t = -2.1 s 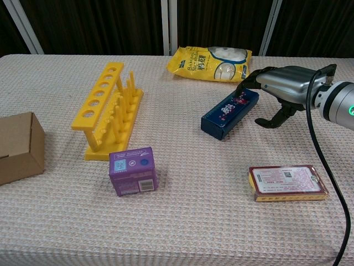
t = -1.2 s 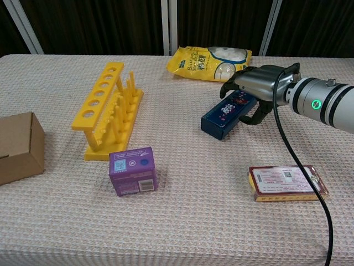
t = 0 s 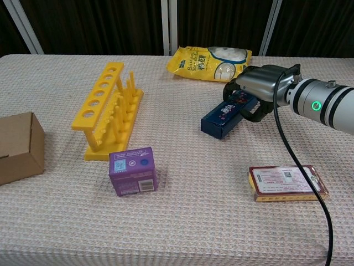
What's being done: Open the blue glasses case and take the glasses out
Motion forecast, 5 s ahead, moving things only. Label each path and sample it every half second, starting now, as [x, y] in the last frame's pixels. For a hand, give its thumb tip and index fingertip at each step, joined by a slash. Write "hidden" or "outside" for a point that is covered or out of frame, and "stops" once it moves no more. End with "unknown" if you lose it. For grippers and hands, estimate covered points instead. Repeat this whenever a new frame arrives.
blue glasses case: [229, 114] [227, 113] [218, 114] [218, 114] [223, 116] [249, 123] [269, 127] [268, 130] [264, 132] stops
wire-frame glasses: hidden hidden [228, 119] [228, 119] [233, 119] [259, 117] [271, 114] [265, 116] [257, 119] stops
five-fingered robot hand: [241, 111]/[225, 101] [233, 100]/[221, 98] [219, 90]/[202, 80] [247, 114]/[231, 113] [244, 123]/[229, 122] [288, 115]/[274, 115] [290, 96]/[278, 95] [260, 106]/[249, 103] [256, 113]/[245, 101] [258, 112]/[250, 105] [257, 108]/[252, 105]

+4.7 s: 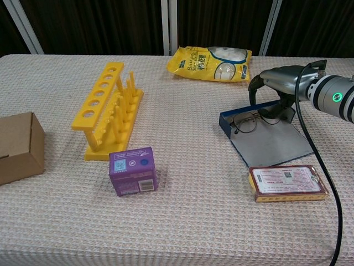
blue glasses case: [264, 132] [262, 130] [250, 114] [240, 102] [239, 106] stops
wire-frame glasses: [257, 119] [255, 116] [248, 105] [245, 104] [253, 126] [253, 126] [253, 126] [253, 125] [220, 127] [170, 137] [175, 139]
five-fingered robot hand: [259, 110]/[253, 107] [256, 106]/[251, 104] [248, 89]/[243, 86] [241, 77]/[237, 72] [241, 89]/[230, 54] [253, 114]/[245, 97] [254, 122]/[251, 118] [252, 121]/[252, 119] [220, 123]/[220, 120] [171, 134]/[170, 131] [179, 129]/[150, 92]

